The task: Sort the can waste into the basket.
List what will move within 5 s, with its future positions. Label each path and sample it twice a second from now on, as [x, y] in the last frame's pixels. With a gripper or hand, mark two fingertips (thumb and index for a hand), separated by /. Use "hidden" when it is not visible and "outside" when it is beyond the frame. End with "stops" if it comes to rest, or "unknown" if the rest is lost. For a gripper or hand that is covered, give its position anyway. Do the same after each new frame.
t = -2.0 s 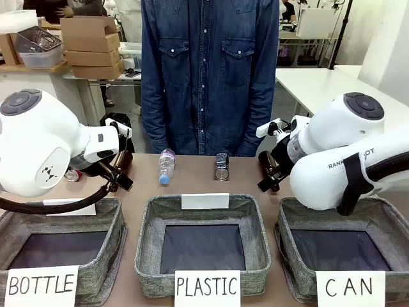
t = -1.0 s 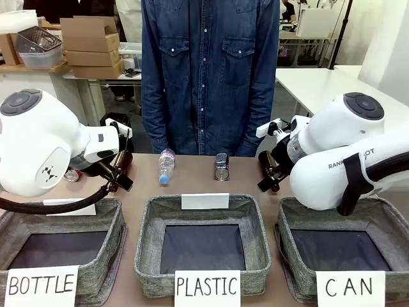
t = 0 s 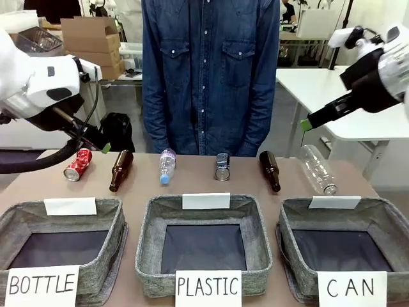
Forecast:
small plastic bottle with blue cap: [166, 166] [166, 166] [166, 166] [166, 166] [166, 166] [170, 160] [187, 118] [195, 67] [197, 144] [195, 201] [193, 222]
hand on the left: outside outside outside outside [176, 140]/[174, 147] [179, 156]/[170, 162] [189, 109]/[188, 121] [183, 63]/[208, 68] [197, 131]/[200, 146] [201, 161]/[193, 179] [196, 147]/[192, 160]
robot's left gripper: [104, 148]/[77, 134] [108, 139]/[97, 139] [34, 103]/[51, 133] [34, 105]/[51, 135] [33, 111]/[43, 137] [45, 134]/[25, 135] [65, 141]/[41, 133] [68, 144]/[46, 137] [84, 159]/[63, 156] [93, 165]/[74, 164] [85, 167]/[81, 166]
robot's right gripper: [329, 112]/[303, 124] [322, 138]/[307, 137] [364, 122]/[386, 89] [362, 127]/[383, 94] [367, 128]/[387, 96] stops

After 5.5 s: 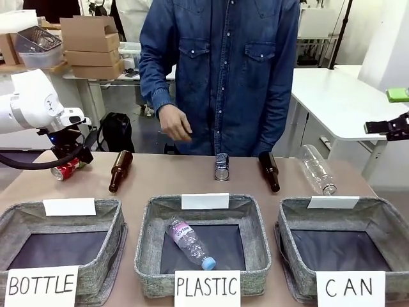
crushed red can: [70, 166] [46, 157] [23, 148] [8, 157] [11, 153] [97, 169] [234, 198] [351, 225] [369, 217] [371, 220] [362, 237]
brown glass bottle: [269, 170] [269, 170] [269, 170] [269, 170] [269, 170] [267, 163] [250, 126] [218, 62] [211, 50] [203, 37] [177, 31]
hand on the left: [191, 132]/[190, 141] outside outside outside outside outside outside outside [194, 47]/[200, 67] [194, 40]/[204, 55] [183, 31]/[178, 39]
hand on the right: outside outside outside outside [247, 136]/[246, 141] [256, 153]/[275, 162] [246, 121]/[255, 130] [227, 64]/[208, 67] [222, 52]/[200, 64] [225, 72]/[214, 83] [237, 128]/[238, 136]
robot's left gripper: [83, 169]/[78, 169] [78, 169]/[78, 169] [44, 157]/[44, 157] [21, 179]/[21, 179] [23, 174]/[23, 174] [122, 173]/[122, 173] [269, 220]/[269, 220] [394, 256]/[394, 256] [379, 229]/[379, 229] [390, 251]/[383, 222] [389, 250]/[380, 217]
robot's right gripper: [366, 128]/[387, 96] [366, 128]/[387, 96] [366, 128]/[386, 96] [366, 128]/[386, 96] [366, 128]/[387, 96] [398, 130]/outside outside outside stops

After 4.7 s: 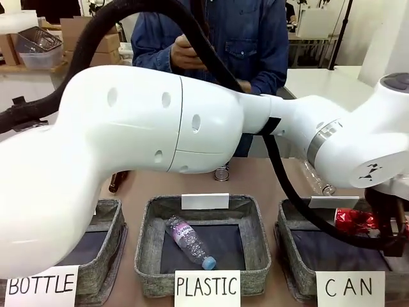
crushed red can: [373, 224] [355, 245] stops
brown glass bottle: [199, 31] [162, 32] [102, 139] [42, 246] stops
hand on the left: [194, 37]/[206, 49] [175, 26]/[159, 33] [117, 130]/[89, 143] [59, 233]/[19, 253] [127, 141]/[105, 149] outside outside outside outside outside outside
hand on the right: [227, 82]/[221, 91] [244, 158]/[249, 165] [243, 158]/[247, 164] [241, 157]/[245, 163] outside outside outside outside outside [279, 129]/[281, 141] [287, 145]/[303, 154]
robot's left gripper: [387, 244]/[383, 229] [387, 250]/[379, 218] [381, 249]/[373, 214] [336, 208]/[331, 178] [279, 191]/[278, 163] [252, 174]/[253, 149] [100, 143]/[94, 128] [43, 149]/[37, 162] [47, 105]/[54, 137] [41, 117]/[44, 147] [41, 117]/[44, 146]
robot's right gripper: outside outside outside outside outside outside [371, 122]/[398, 87] [327, 117]/[353, 76] [338, 131]/[343, 101] stops

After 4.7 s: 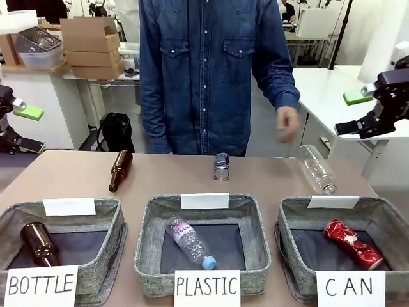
small plastic bottle with blue cap: [190, 243] [190, 243] [190, 243] [190, 243] [190, 243] [189, 243] [180, 248] stops
large clear plastic bottle: [317, 169] [314, 170] [262, 121] [225, 67] [222, 103] [220, 195] [220, 241] stops
hand on the right: [279, 129]/[281, 141] [292, 156]/[317, 162] [267, 116]/[261, 132] [241, 61]/[208, 79] [225, 86]/[210, 117] [215, 182]/[239, 206] [212, 211]/[246, 223] [220, 120]/[214, 130] [232, 143]/[232, 151] [238, 157]/[242, 164] outside
robot's right gripper: [336, 130]/[344, 99] [336, 131]/[344, 100] [333, 134]/[334, 108] outside [338, 142]/[335, 120] [404, 146]/outside [390, 138]/[393, 112] [351, 131]/[351, 104] [382, 133]/[381, 107] [268, 148]/[248, 134] [241, 158]/[218, 150]

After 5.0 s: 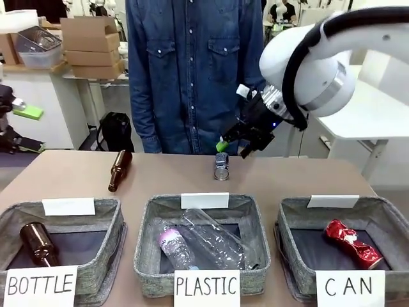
slim black can: [222, 167] [222, 167] [222, 167] [223, 167] [224, 167] [226, 167] [246, 166] [282, 171] [333, 198] [359, 215] [352, 226]
brown glass bottle: [121, 170] [121, 170] [121, 170] [155, 100] [180, 49] [181, 38] [127, 117] [82, 205] [71, 243] stops
hand on the left: outside [168, 143]/[169, 150] [132, 171]/[111, 172] [156, 94]/[164, 107] [172, 45]/[197, 51] [172, 36]/[199, 38] [131, 109]/[127, 124] [95, 193]/[75, 213] [86, 232]/[73, 250] [131, 185]/[125, 198] [180, 138]/[180, 146]
robot's right gripper: [241, 158]/[218, 150] [240, 161]/[217, 155] [233, 168]/[210, 166] [231, 175]/[208, 175] [229, 176]/[214, 175] [232, 176]/[218, 175] [244, 176]/[230, 174] [283, 181]/[273, 177] [347, 218]/[354, 223] [375, 231]/[385, 240] [371, 225]/[381, 235]

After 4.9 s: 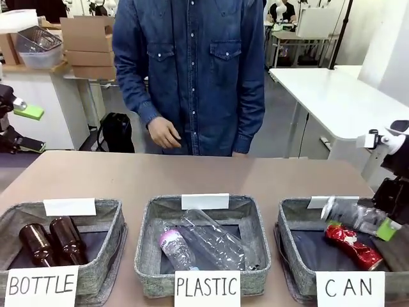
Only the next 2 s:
slim black can: [356, 216] [336, 265] stops
robot's right gripper: [371, 227]/[381, 236] [367, 218]/[378, 228] [348, 200]/[364, 198] [346, 175]/[376, 158] [347, 180]/[374, 166]

